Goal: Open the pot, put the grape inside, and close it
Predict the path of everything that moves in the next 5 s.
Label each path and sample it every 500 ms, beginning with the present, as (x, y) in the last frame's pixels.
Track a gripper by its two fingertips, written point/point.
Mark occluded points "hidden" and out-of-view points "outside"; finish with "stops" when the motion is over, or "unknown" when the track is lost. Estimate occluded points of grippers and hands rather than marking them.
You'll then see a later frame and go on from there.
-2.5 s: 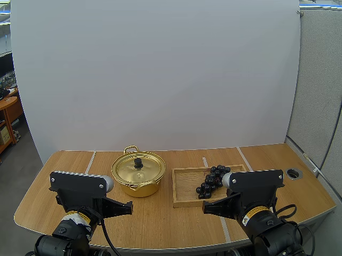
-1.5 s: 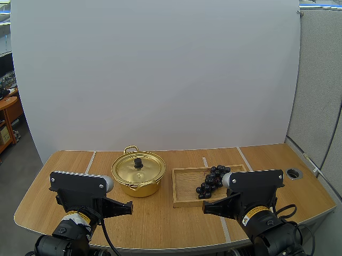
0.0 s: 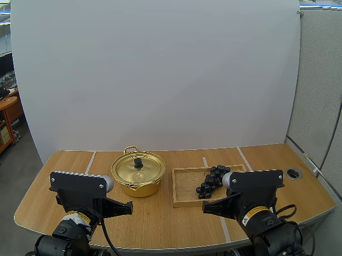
left gripper: (99, 198)/(102, 198) (87, 170)/(91, 170) (76, 142)/(80, 142) (65, 114)/(69, 114) (90, 119)/(93, 119) (86, 128)/(107, 132) (82, 132)/(111, 137) (83, 129)/(111, 133) (81, 131)/(108, 138) (105, 137)/(124, 148) (121, 140)/(135, 148)
right gripper: (232, 198)/(235, 198) (245, 173)/(248, 174) (258, 149)/(261, 149) (270, 124)/(275, 125) (242, 137)/(246, 137) (237, 149)/(247, 149) (228, 148)/(261, 146) (224, 146)/(266, 146) stops

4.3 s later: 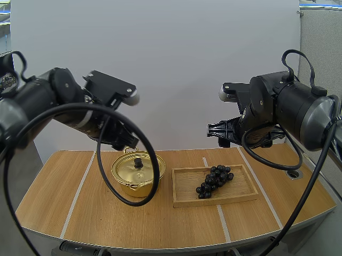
gold pot lid with black knob: (138, 168) (138, 168) (138, 168) (138, 168) (138, 168) (138, 168) (134, 117) (120, 14) hidden hidden hidden
left gripper: (97, 138)/(119, 149) (116, 135)/(131, 146) (128, 146)/(140, 152) (131, 151)/(141, 156) (133, 157)/(141, 161) (136, 163)/(142, 165) (130, 108)/(136, 111) (114, 4)/(121, 7) outside outside outside
right gripper: (223, 146)/(266, 146) (222, 146)/(265, 147) (222, 146)/(265, 147) (222, 146)/(265, 147) (222, 146)/(265, 147) (222, 146)/(265, 147) (222, 146)/(265, 147) (222, 146)/(265, 147) (216, 143)/(257, 147) (211, 142)/(248, 150) (207, 149)/(235, 159)

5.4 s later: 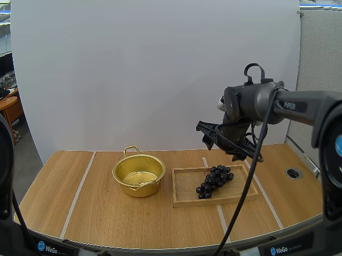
bunch of dark grapes: (214, 181) (214, 181) (214, 181) (214, 181) (213, 180) (208, 164) (199, 138) (159, 136) (146, 142) (139, 154) (136, 162)
right gripper: (208, 150)/(235, 161) (209, 162)/(233, 172) (208, 170)/(229, 181) (208, 172)/(224, 182) (208, 175)/(220, 183) (202, 160)/(214, 164) (192, 132)/(206, 133) (149, 134)/(164, 131) (136, 143)/(150, 137) (131, 155)/(144, 149) (128, 163)/(141, 158)

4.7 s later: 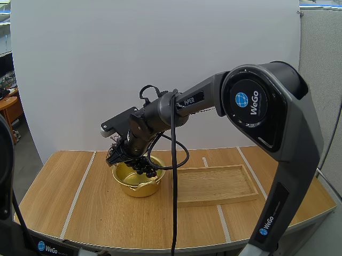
bunch of dark grapes: (137, 159) (135, 164) (138, 165) (139, 167) (138, 170) (136, 171) (135, 171) stops
right gripper: (129, 161)/(142, 155) (128, 165)/(141, 160) (130, 167)/(143, 161) (132, 169)/(145, 163) (131, 172)/(145, 165) (129, 174)/(148, 166) (129, 167)/(152, 157) (130, 154)/(155, 143) (130, 144)/(149, 135) (127, 143)/(133, 140) (124, 154)/(129, 152)

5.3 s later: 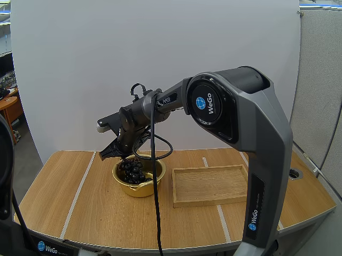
gold pot lid with black knob: hidden hidden hidden hidden hidden hidden hidden (102, 41) (131, 92) (137, 125) (141, 155)
left gripper: outside outside outside outside outside outside outside outside (127, 84)/(134, 86) (133, 119)/(139, 122) (138, 151)/(144, 154)
right gripper: (123, 161)/(127, 159) (124, 170)/(128, 168) (129, 161)/(133, 160) (136, 116)/(141, 114) (177, 79)/(183, 78) (215, 89)/(221, 89) (252, 111)/(258, 111) (254, 127)/(260, 127) (260, 133)/(265, 133) stops

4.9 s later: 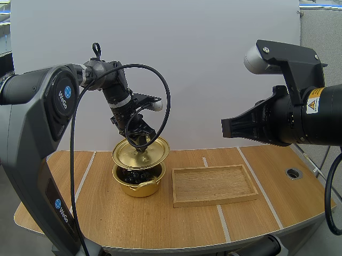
gold pot lid with black knob: (141, 152) (141, 169) (140, 167) (137, 161) (139, 168) stops
left gripper: (138, 148)/(144, 150) (138, 165)/(144, 167) (137, 162)/(143, 165) (134, 157)/(140, 159) (136, 164)/(143, 167) (134, 163)/(147, 170) (131, 161)/(149, 172) (130, 150)/(147, 161) (124, 97)/(141, 105) (86, 44)/(109, 57) (50, 19)/(80, 35)

